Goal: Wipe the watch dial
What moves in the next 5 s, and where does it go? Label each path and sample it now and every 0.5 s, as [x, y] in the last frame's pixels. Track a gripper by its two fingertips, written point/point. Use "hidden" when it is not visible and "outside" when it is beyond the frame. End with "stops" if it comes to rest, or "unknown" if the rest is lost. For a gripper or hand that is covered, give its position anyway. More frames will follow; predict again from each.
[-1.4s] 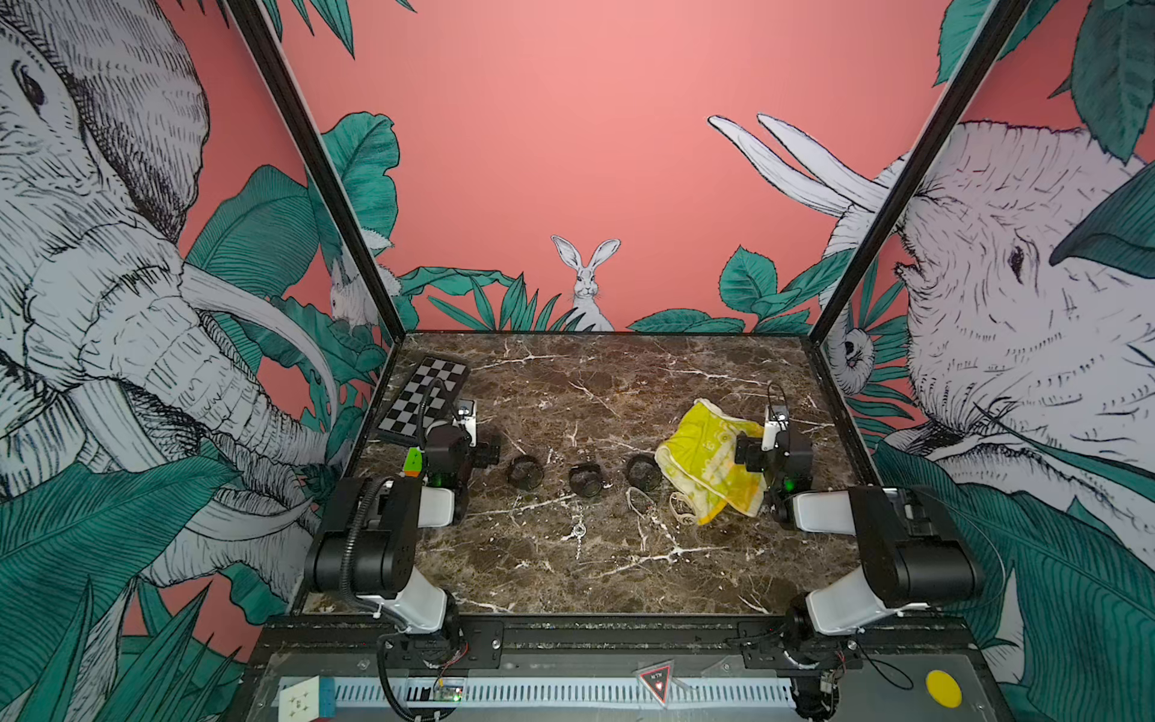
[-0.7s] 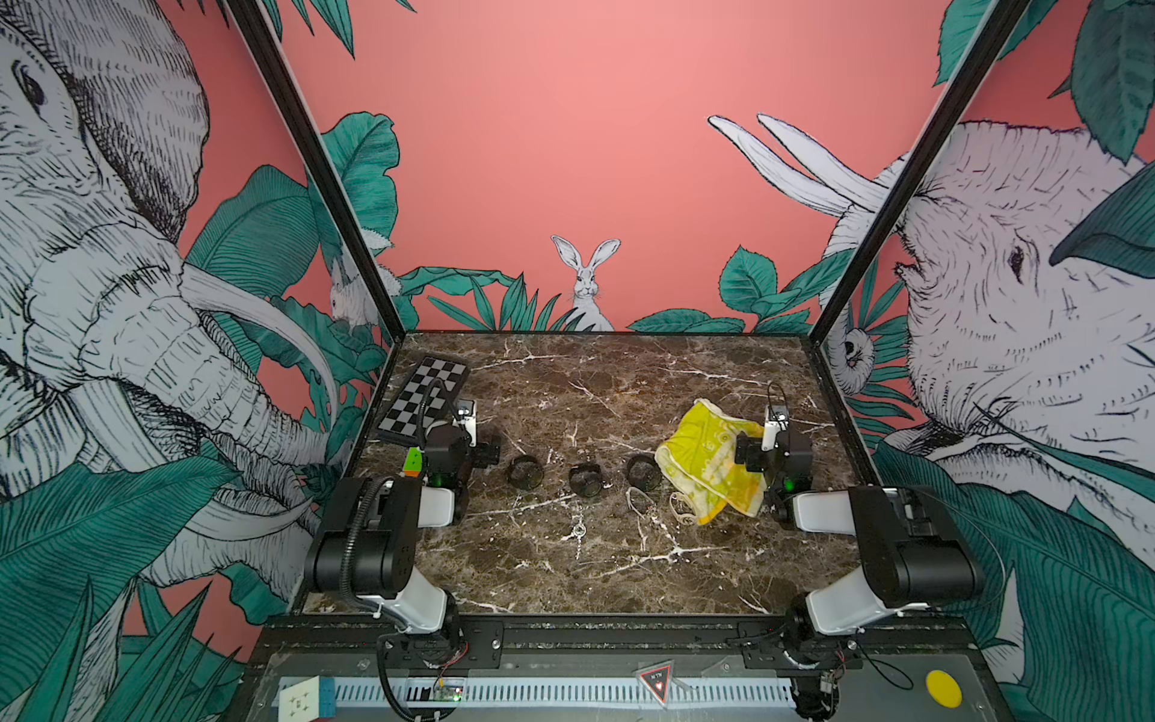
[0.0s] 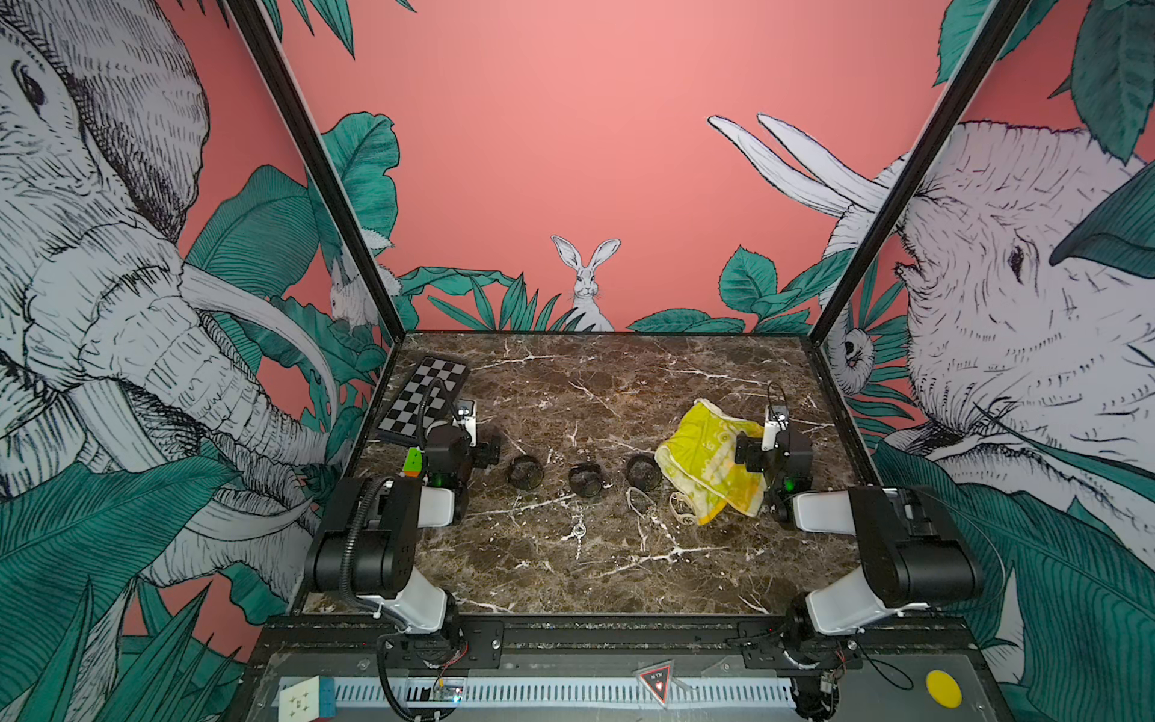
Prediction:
robot's left gripper: [452, 425]/[493, 429] [448, 394]/[491, 398] [563, 409]/[596, 432] [614, 450]/[632, 478] [630, 466]/[639, 484] [634, 472]/[641, 489] [636, 471]/[641, 484] [639, 470]/[643, 481] [643, 472]/[643, 473] [638, 467]/[639, 468] [630, 458]/[631, 459]
robot's right gripper: [739, 435]/[780, 436] [760, 389]/[804, 397] [752, 427]/[793, 440] [738, 442]/[771, 452] [736, 439]/[768, 449] [736, 435]/[769, 446] [737, 434]/[770, 444] [737, 435]/[770, 445] [737, 440]/[769, 451] [718, 445]/[747, 455] [684, 433]/[711, 438]

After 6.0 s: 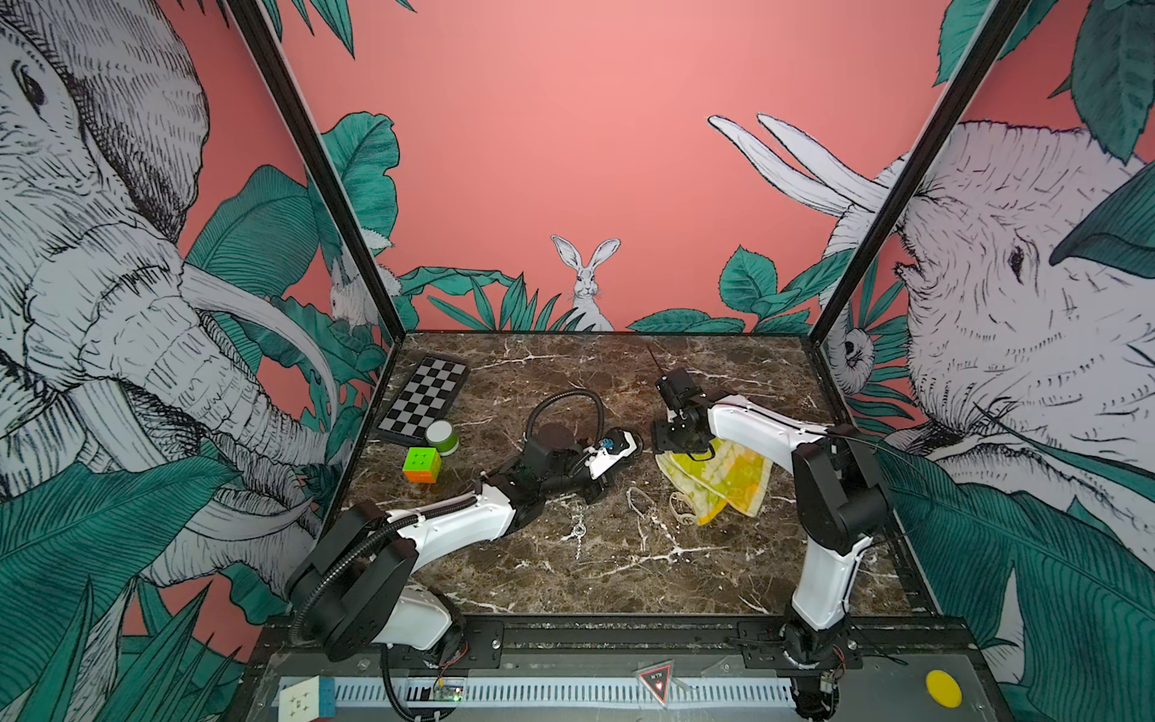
black wristwatch: [624, 446] [623, 446] [627, 439] [634, 429] [641, 418] [646, 409] stops
yellow cloth: [713, 464] [714, 465] [709, 460] [699, 451] [690, 442] [684, 439] stops
robot's left gripper: [629, 459]/[630, 460] [629, 463]/[629, 464] [629, 460]/[630, 461] [645, 435]/[646, 436] [649, 421]/[650, 422] [654, 417]/[654, 418] stops
robot's right gripper: [655, 449]/[681, 449] [658, 454]/[671, 453] [675, 444]/[675, 444] [671, 420]/[672, 420] [678, 405]/[678, 405] [671, 400]/[671, 400] [662, 397]/[662, 397] [668, 400]/[669, 400] [671, 398]/[672, 398] [659, 397]/[660, 397] [670, 400]/[670, 400]

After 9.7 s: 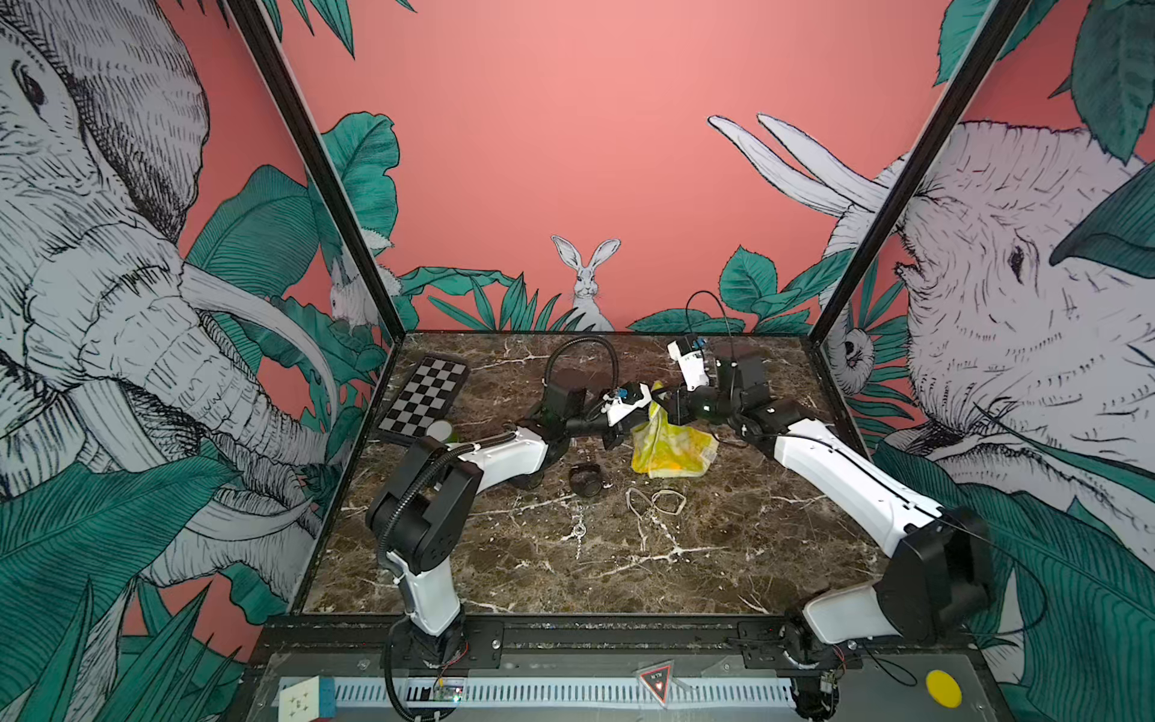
robot's right gripper: [654, 401]/[654, 401] [662, 401]/[662, 401] [668, 403]/[668, 403] [667, 402]/[668, 402] [654, 400]/[654, 400] [653, 401]/[653, 401] [657, 409]/[657, 409] [666, 413]/[667, 413] [678, 398]/[679, 398] [659, 404]/[659, 404] [652, 397]/[652, 397]

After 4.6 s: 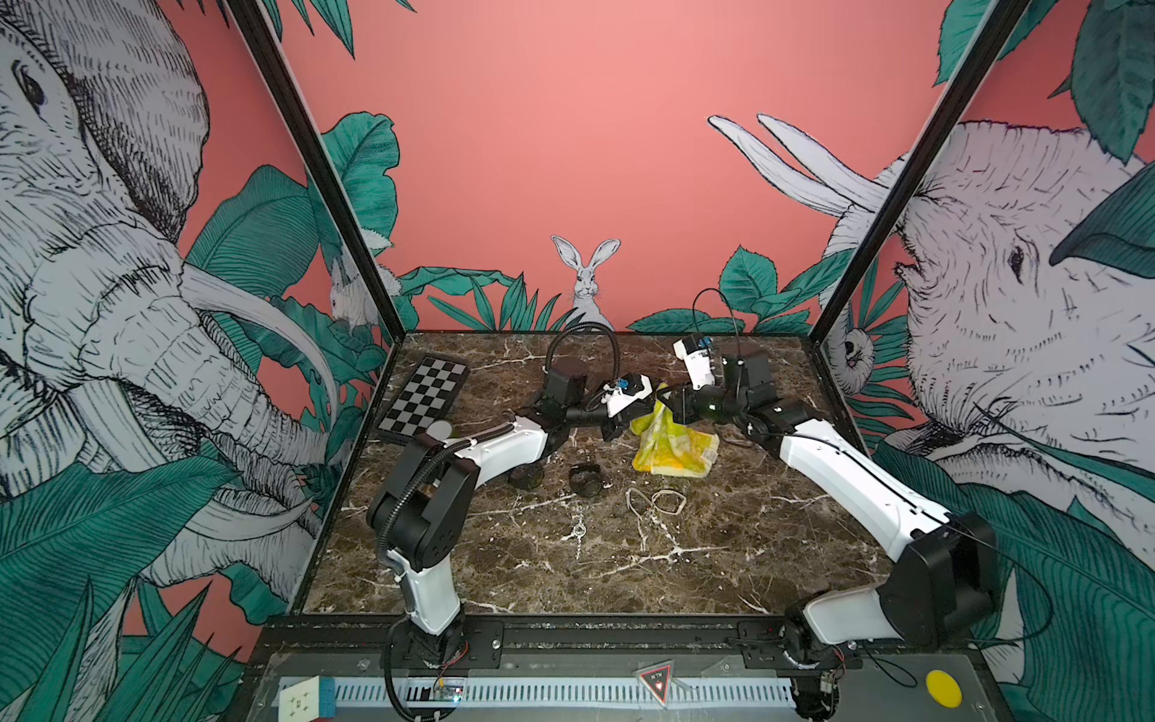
black wristwatch: [641, 395] [638, 395] [640, 398] [643, 401] [640, 400] [639, 399] [621, 388] [621, 392] stops
yellow cloth: [671, 442] [671, 442] [672, 442] [673, 442] [672, 443] [671, 444] [707, 419] [751, 421] [737, 431] [726, 439] [728, 440]
robot's left gripper: [651, 407]/[651, 408] [648, 407]/[648, 409] [647, 411]/[647, 412] [648, 414]/[649, 415] [650, 414]/[650, 415] [649, 414]/[649, 416] [624, 401]/[624, 402] [622, 403]/[622, 404] [629, 401]/[629, 402] [622, 401]/[624, 402] [618, 391]/[628, 405]
robot's right gripper: [658, 401]/[658, 401] [652, 397]/[652, 397] [658, 399]/[659, 399] [669, 402]/[670, 402] [653, 401]/[653, 400] [665, 399]/[666, 399] [742, 383]/[742, 383] [760, 380]/[760, 380] [752, 394]/[752, 394] stops

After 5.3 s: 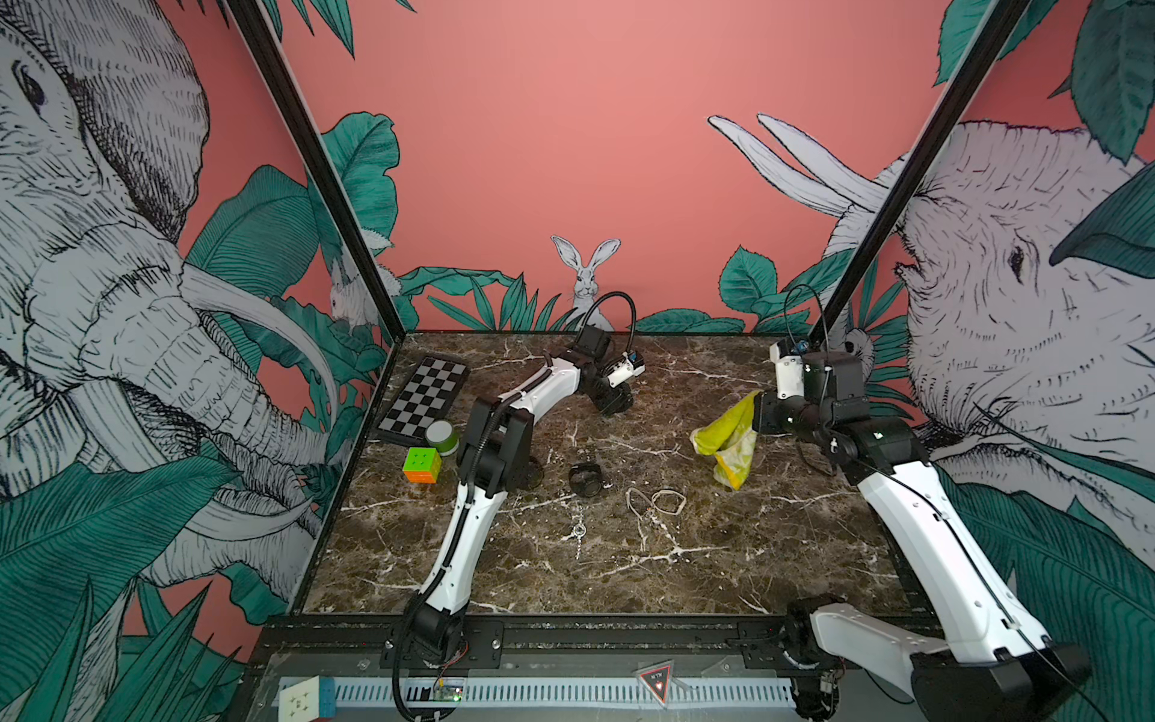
black wristwatch: [615, 397] [617, 403] [615, 415] stops
yellow cloth: [729, 440] [727, 444] [729, 444] [729, 446] [730, 449] [725, 454] [724, 459] [726, 461] stops
robot's left gripper: [615, 391]/[626, 407] [618, 403]/[627, 413] [618, 419]/[628, 426] [623, 417]/[632, 423] [614, 408]/[626, 417] [578, 473]/[590, 484] [572, 484]/[584, 496] [589, 484]/[599, 492] [619, 485]/[629, 496] [603, 469]/[612, 488] [602, 470]/[609, 488]
robot's right gripper: [753, 405]/[753, 405] [751, 410]/[752, 410] [751, 410]/[752, 410] [752, 413]/[752, 413] [754, 415]/[754, 415] [745, 424]/[745, 424] [744, 428]/[744, 428] [747, 433]/[747, 433] stops

